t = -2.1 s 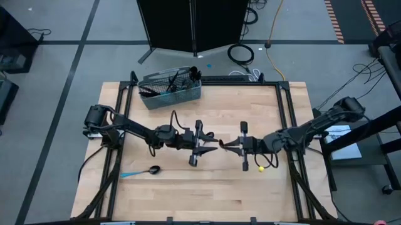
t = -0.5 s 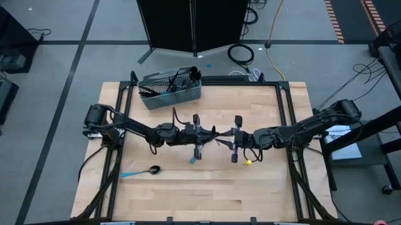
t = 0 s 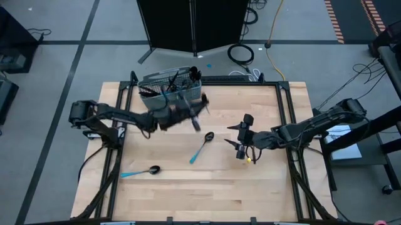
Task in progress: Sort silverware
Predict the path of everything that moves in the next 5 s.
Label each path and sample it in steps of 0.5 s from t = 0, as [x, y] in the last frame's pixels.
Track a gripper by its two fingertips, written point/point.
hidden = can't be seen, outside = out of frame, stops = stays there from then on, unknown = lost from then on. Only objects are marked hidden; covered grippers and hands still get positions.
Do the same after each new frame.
black spoon with blue handle: [206, 103] [190, 71] [191, 73] [193, 75] [193, 77] stops
robot's left gripper: [209, 103]/[209, 103] [193, 67]/[193, 67] [195, 68]/[195, 68] [195, 71]/[196, 72] [193, 69]/[196, 72] [190, 73]/[194, 78] [188, 66]/[192, 72] [162, 126]/[165, 133] [158, 153]/[159, 162] [151, 164]/[152, 172] [144, 167]/[144, 175]

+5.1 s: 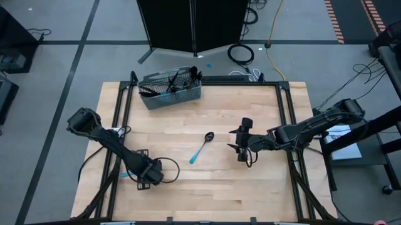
black spoon with blue handle: [141, 172] [140, 171] [170, 135] [189, 101] [192, 71] [194, 75] stops
robot's left gripper: [145, 168]/[145, 176] [144, 171]/[144, 172] [167, 157]/[167, 157] [193, 88]/[193, 88] [195, 69]/[196, 69] [196, 74]/[197, 74] [195, 75]/[197, 78] [190, 68]/[193, 72] [210, 116]/[211, 122] [214, 145]/[216, 150] [202, 140]/[206, 144]

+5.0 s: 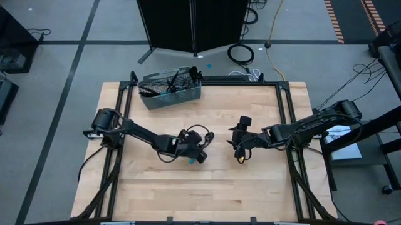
black spoon with blue handle: [202, 147] [202, 147] [202, 147] [205, 142] [199, 122] [205, 118] [227, 133] [231, 133] [232, 133] [231, 130] [230, 127]
robot's left gripper: [202, 140]/[206, 144] [203, 141]/[206, 145] [204, 141]/[206, 145] [212, 140]/[212, 140] [198, 113]/[198, 113] [208, 121]/[208, 121] [232, 133]/[232, 133] [234, 133]/[234, 133] [234, 133]/[234, 133] [234, 130]/[234, 130] [233, 130]/[233, 130]
robot's right gripper: [227, 140]/[229, 129] [227, 140]/[229, 129] [227, 139]/[229, 129] [227, 140]/[229, 129] [228, 142]/[230, 132] [218, 146]/[219, 135] [219, 146]/[220, 135] [220, 140]/[220, 134] [220, 139]/[220, 139] [228, 138]/[228, 138] [228, 137]/[228, 137]

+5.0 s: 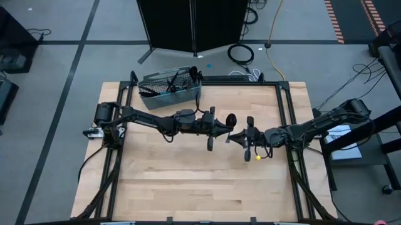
black spoon with blue handle: [230, 127] [219, 98] [208, 78] [197, 72] [195, 76] [195, 79] stops
robot's left gripper: [233, 130]/[233, 130] [231, 120]/[231, 120] [207, 68]/[207, 68] [197, 68]/[197, 68] [197, 75]/[197, 75] [193, 70]/[198, 74] [183, 81]/[187, 87] [186, 121]/[188, 128] [176, 128]/[178, 135] [167, 124]/[168, 131] [162, 121]/[164, 127]
robot's right gripper: [228, 137]/[228, 137] [230, 136]/[232, 128] [235, 133]/[237, 126] [236, 133]/[237, 126] [236, 131]/[238, 124] [236, 131]/[238, 124] [235, 130]/[237, 123] [232, 139]/[233, 132] [223, 136]/[225, 129] [229, 125]/[231, 118] [239, 125]/[241, 118]

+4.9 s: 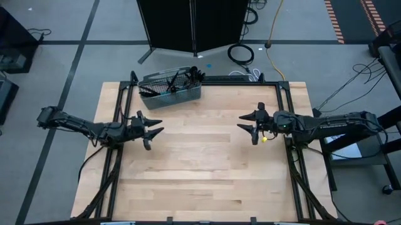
robot's right gripper: [237, 124]/[238, 118] [245, 127]/[246, 121] [248, 127]/[248, 121] [250, 123]/[251, 118] stops

